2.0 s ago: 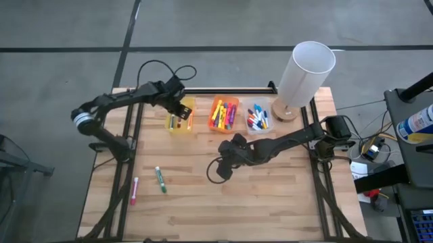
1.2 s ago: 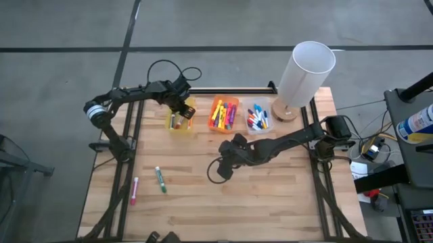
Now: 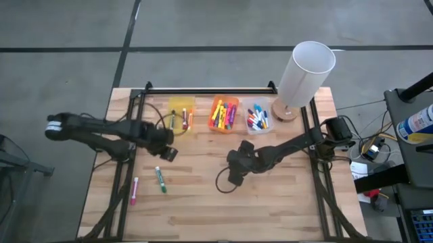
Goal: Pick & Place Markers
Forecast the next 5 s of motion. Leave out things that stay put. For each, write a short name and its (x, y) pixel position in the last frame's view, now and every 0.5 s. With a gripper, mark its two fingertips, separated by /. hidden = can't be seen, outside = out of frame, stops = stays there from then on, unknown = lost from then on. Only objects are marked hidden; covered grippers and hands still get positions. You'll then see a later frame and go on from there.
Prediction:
green marker: (160, 180) (160, 180) (160, 180) (159, 179) (158, 177) (173, 153) (176, 141) (179, 128) (181, 118) stops
robot's left gripper: (165, 154)/(169, 156) (157, 173)/(162, 174) (157, 175)/(162, 176) (157, 179)/(162, 180) (160, 175)/(162, 175) (174, 149)/(176, 150) (178, 116)/(180, 117) (183, 109)/(185, 109) (184, 114)/(186, 114) stops

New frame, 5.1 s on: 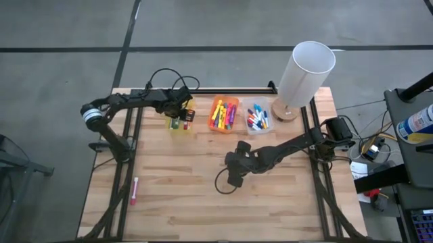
pink marker: (135, 191) (135, 191) (135, 191) (135, 191) (135, 191) (135, 191) (136, 191) (141, 190) (148, 186) (166, 169) (172, 151)
robot's left gripper: (178, 115)/(184, 116) (170, 118)/(176, 119) (166, 153)/(173, 154) (152, 181)/(158, 183) (139, 184)/(146, 186) (133, 182)/(139, 185) (136, 185)/(142, 187) (142, 186)/(145, 187) (152, 181)/(155, 182) (170, 165)/(172, 165) (178, 127)/(180, 128)

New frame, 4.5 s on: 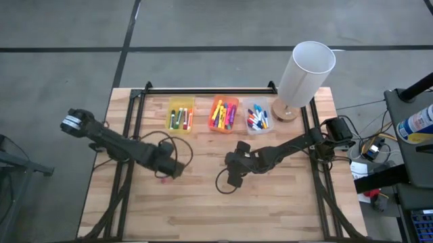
pink marker: (166, 169) (172, 151) (177, 133) (181, 118) stops
robot's left gripper: (170, 165)/(172, 165) (178, 127)/(180, 128) (183, 107)/(185, 107) (183, 111)/(185, 111) (183, 109)/(188, 110) (192, 105)/(196, 107) (198, 126)/(198, 126) (187, 152)/(187, 152) (178, 154)/(178, 154) (171, 152)/(171, 152) (170, 152)/(170, 152)
robot's right gripper: (226, 168)/(229, 158) (226, 168)/(229, 158) (226, 168)/(228, 159) (226, 168)/(229, 159) (226, 168)/(229, 159) (227, 168)/(230, 158) (228, 168)/(231, 158) (239, 170)/(240, 161) (247, 173)/(248, 163) (251, 167)/(251, 158) (252, 164)/(253, 155)

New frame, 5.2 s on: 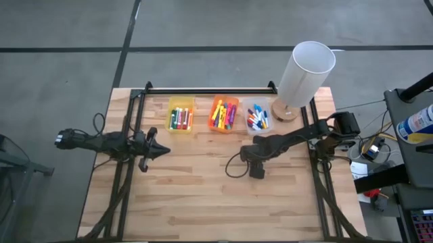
robot's right gripper: (252, 164)/(253, 157) (250, 161)/(250, 161) (246, 126)/(246, 125) (255, 105)/(256, 105) (257, 119)/(258, 118) (255, 120)/(260, 116) (227, 132)/(231, 125) (223, 161)/(223, 161) (254, 147)/(254, 147) (269, 146)/(269, 146) (267, 153)/(267, 153)

